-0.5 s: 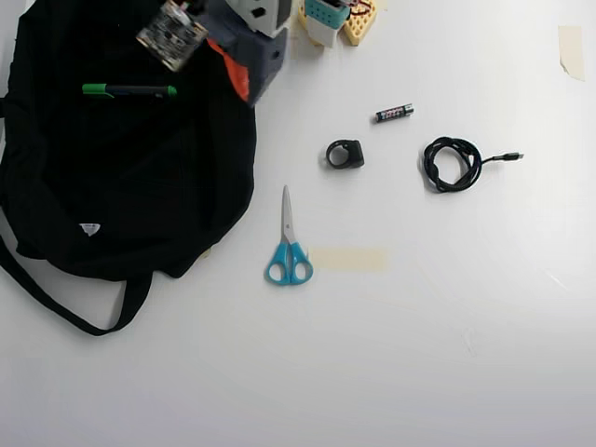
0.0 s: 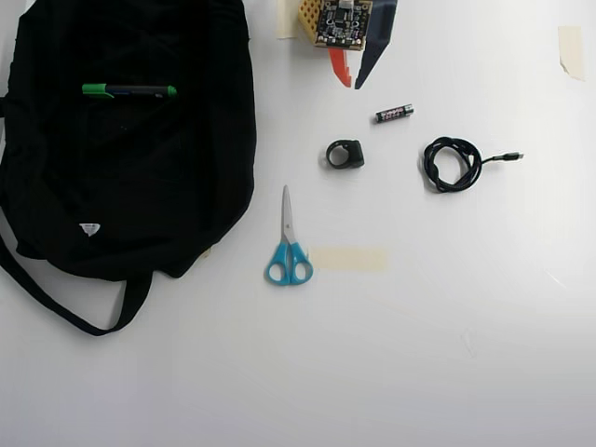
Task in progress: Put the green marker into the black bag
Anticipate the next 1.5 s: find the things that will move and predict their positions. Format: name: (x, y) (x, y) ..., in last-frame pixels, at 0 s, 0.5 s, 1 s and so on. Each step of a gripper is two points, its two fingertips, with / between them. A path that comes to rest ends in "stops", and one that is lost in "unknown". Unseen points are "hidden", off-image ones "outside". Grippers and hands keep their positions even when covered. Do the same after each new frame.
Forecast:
gripper: (357, 99)/(357, 99) (353, 103)/(352, 103) (343, 107)/(343, 107) (343, 107)/(343, 107)

